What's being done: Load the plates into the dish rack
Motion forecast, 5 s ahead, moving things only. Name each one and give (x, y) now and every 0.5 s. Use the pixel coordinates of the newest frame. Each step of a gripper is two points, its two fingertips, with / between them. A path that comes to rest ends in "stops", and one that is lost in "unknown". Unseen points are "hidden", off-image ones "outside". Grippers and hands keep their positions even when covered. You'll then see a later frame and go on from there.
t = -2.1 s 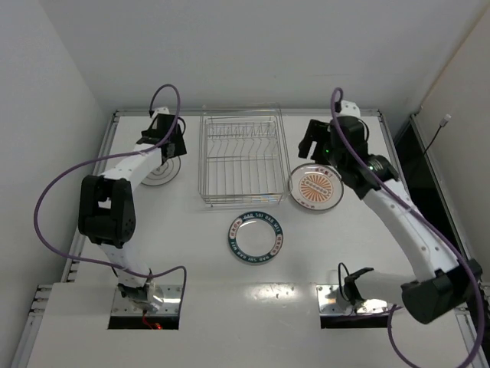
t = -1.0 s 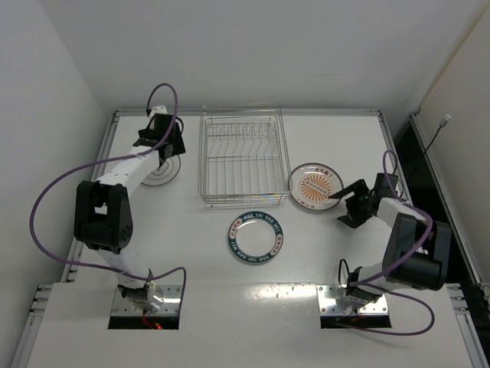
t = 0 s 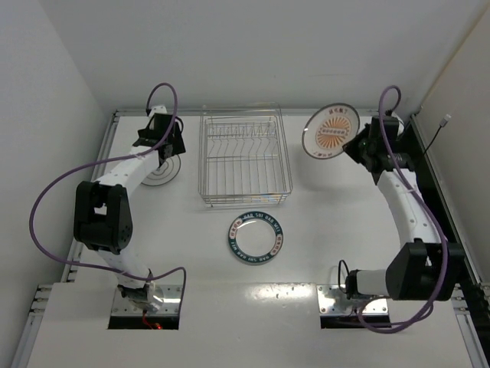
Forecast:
orange sunburst plate: (331, 131) (287, 105) (279, 123) (272, 127) (272, 129) (272, 129) (272, 129) (272, 129) hidden (272, 129) (272, 129)
green-rimmed plate: (256, 237) (256, 237) (256, 237) (256, 237) (256, 237) (251, 236) (241, 232) (251, 206) (261, 126) (266, 127) (265, 129)
right gripper: (343, 146)/(345, 149) (297, 114)/(300, 117) (276, 127)/(280, 128) (268, 133)/(272, 134) (274, 151)/(286, 162) (276, 235)/(286, 241) (259, 245)/(258, 249) (266, 219)/(267, 222) (265, 146)/(269, 148) (263, 137)/(267, 138) (263, 148)/(268, 154)

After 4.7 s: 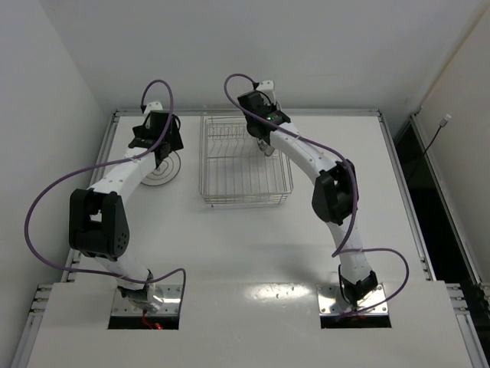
white plate with thin rings: (159, 166) (159, 166) (159, 166) (156, 167) (153, 163) (172, 142) (225, 115) (247, 113) (250, 126) (251, 131) (255, 132)
left gripper: (179, 149)/(144, 146) (184, 160)/(155, 157) (187, 168)/(164, 165) (181, 169)/(168, 167) (172, 162)/(167, 160) (182, 138)/(178, 138) (225, 108)/(223, 110) (242, 105)/(240, 108) (245, 116)/(243, 119) (249, 119)/(247, 123) (240, 102)/(245, 122)
right gripper: (260, 136)/(264, 137) (266, 156)/(270, 165) (275, 185)/(280, 200) (282, 208)/(287, 222) (281, 214)/(286, 226) (281, 216)/(286, 228) (284, 218)/(290, 230) (287, 219)/(294, 230) (288, 218)/(296, 230) (290, 217)/(299, 228) (291, 217)/(300, 228)

